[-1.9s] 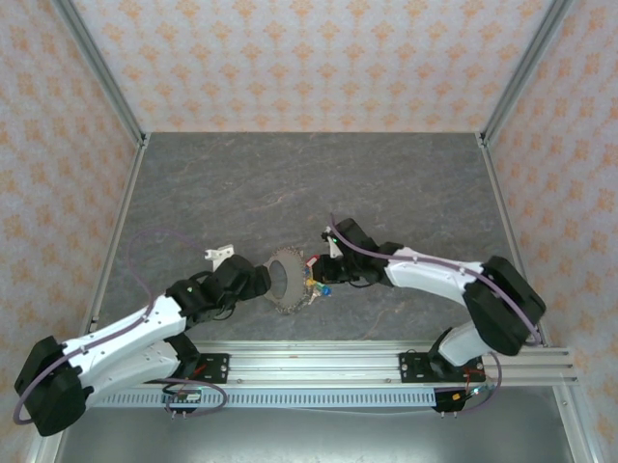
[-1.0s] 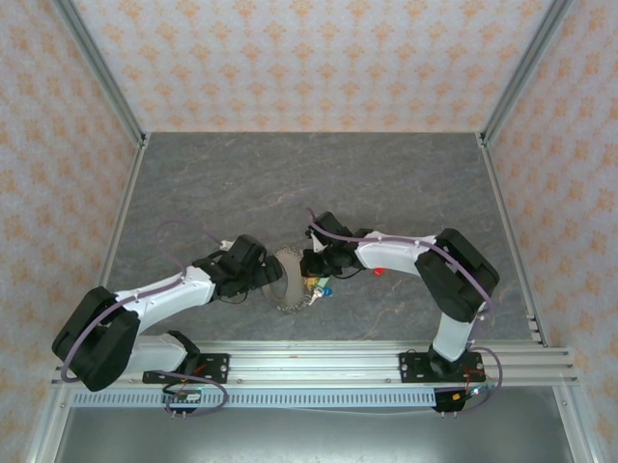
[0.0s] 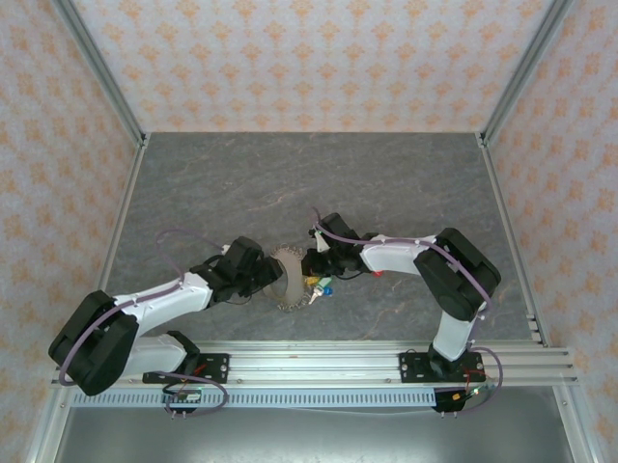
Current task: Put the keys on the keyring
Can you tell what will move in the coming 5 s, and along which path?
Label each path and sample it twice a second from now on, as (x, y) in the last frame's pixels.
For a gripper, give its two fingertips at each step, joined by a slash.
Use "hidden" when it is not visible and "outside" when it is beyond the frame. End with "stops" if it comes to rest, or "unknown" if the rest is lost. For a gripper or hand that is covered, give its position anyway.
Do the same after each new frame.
metal keyring plate with tagged keys: (287, 279) (287, 277) (288, 276) (288, 276) (288, 274) (288, 268) (294, 263) (308, 240) (321, 220) (328, 213) (328, 214)
robot's left gripper: (261, 281)/(278, 271) (264, 280)/(278, 272) (262, 282)/(279, 270) (267, 283)/(279, 273) (268, 279)/(276, 271) (275, 268)/(281, 262) (280, 257)/(280, 257) (290, 220)/(290, 220) (304, 213)/(304, 213) (310, 206)/(310, 206) (310, 207)/(310, 207)
robot's right gripper: (304, 271)/(306, 271) (305, 270)/(306, 270) (305, 269)/(307, 269) (305, 269)/(307, 269) (306, 268)/(307, 268) (304, 267)/(306, 267) (310, 261)/(314, 262) (345, 246)/(349, 243) (334, 259)/(337, 254) (333, 256)/(336, 251) (326, 258)/(328, 253)

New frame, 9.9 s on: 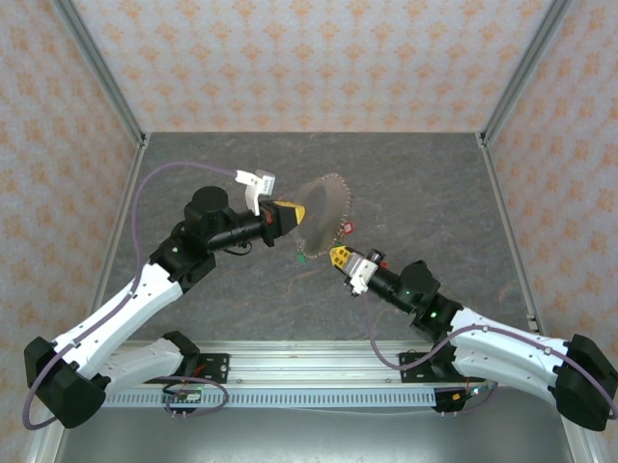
robot's right gripper: (333, 250)/(333, 250) (332, 256)/(332, 256) (330, 263)/(333, 258) (334, 252)/(336, 249) (331, 247)/(333, 244) (328, 247)/(331, 243) (331, 243)/(331, 243) stops

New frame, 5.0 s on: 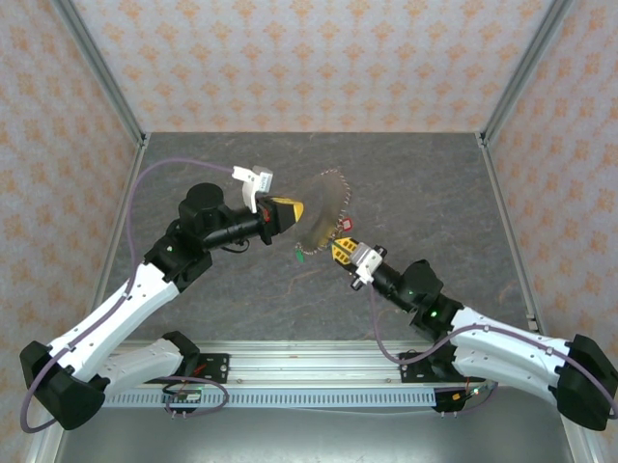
metal keyring plate with tagged keys: (322, 211) (323, 211) (324, 214) (315, 216) (310, 217) (309, 217) (310, 217) (311, 216) stops
robot's right gripper: (334, 244)/(336, 241) (333, 245)/(335, 241) (329, 247)/(331, 243) (342, 254)/(345, 249) (330, 261)/(332, 257) (313, 257)/(315, 252) (305, 255)/(308, 249) (306, 251)/(309, 244) (307, 247)/(311, 240) stops

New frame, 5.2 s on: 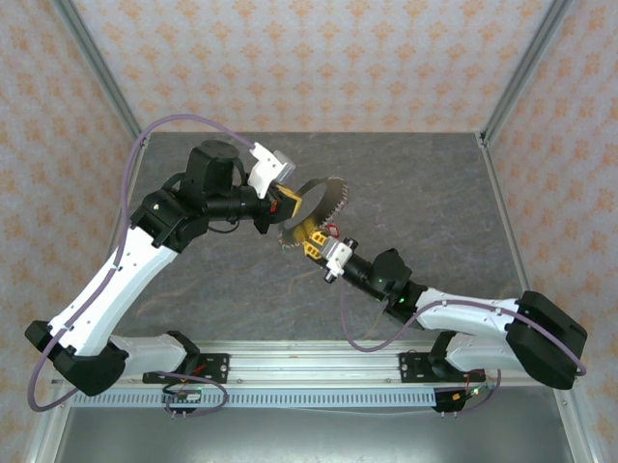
metal keyring plate with tagged keys: (313, 211) (310, 212) (303, 221) (303, 234) (303, 248) (304, 259) (312, 260) (311, 260) (304, 259) (313, 265) (317, 267)
robot's left gripper: (300, 201)/(300, 201) (297, 201)/(297, 201) (291, 211)/(291, 211) (286, 242)/(287, 241) (274, 269)/(285, 266) (267, 250)/(280, 249) (294, 264)/(297, 264) (300, 265)/(302, 265) (283, 240)/(288, 243) (295, 257)/(300, 260) (301, 277)/(304, 278)
robot's right gripper: (305, 240)/(308, 236) (309, 236)/(309, 236) (317, 247)/(317, 247) (322, 269)/(322, 269) (322, 282)/(322, 282) (317, 266)/(317, 266) (322, 271)/(322, 271) (319, 260)/(319, 260) (321, 259)/(321, 259) (325, 274)/(325, 274) (330, 292)/(330, 292)

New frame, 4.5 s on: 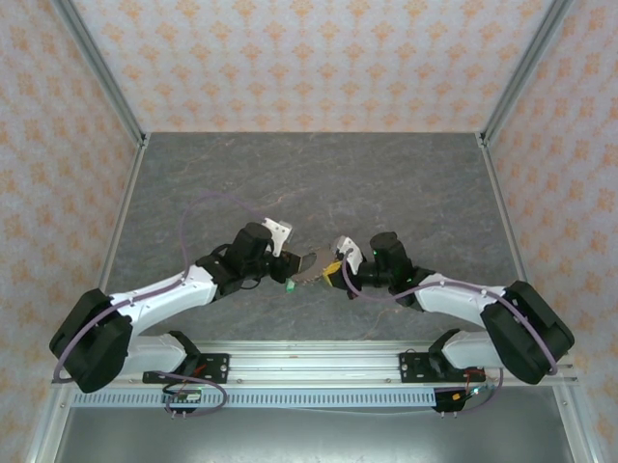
metal keyring plate with tagged keys: (313, 265) (317, 267) (320, 268) (322, 268) (317, 266) (309, 270) (310, 277) (313, 281) (310, 279) (300, 266) (306, 285)
robot's left gripper: (294, 257)/(300, 259) (301, 277)/(304, 278) (308, 278)/(309, 278) (311, 276)/(311, 276) (307, 268)/(310, 270) (290, 251)/(295, 256) (303, 263)/(306, 268) (318, 268)/(319, 274) (316, 274)/(318, 278) (295, 249)/(298, 253) (308, 272)/(310, 277)
robot's right gripper: (324, 273)/(324, 273) (330, 292)/(330, 292) (332, 303)/(332, 303) (332, 284)/(332, 284) (324, 266)/(324, 266) (319, 263)/(319, 263) (317, 271)/(317, 271) (324, 280)/(324, 280) (326, 280)/(326, 280) (311, 256)/(311, 256) (329, 289)/(329, 289)

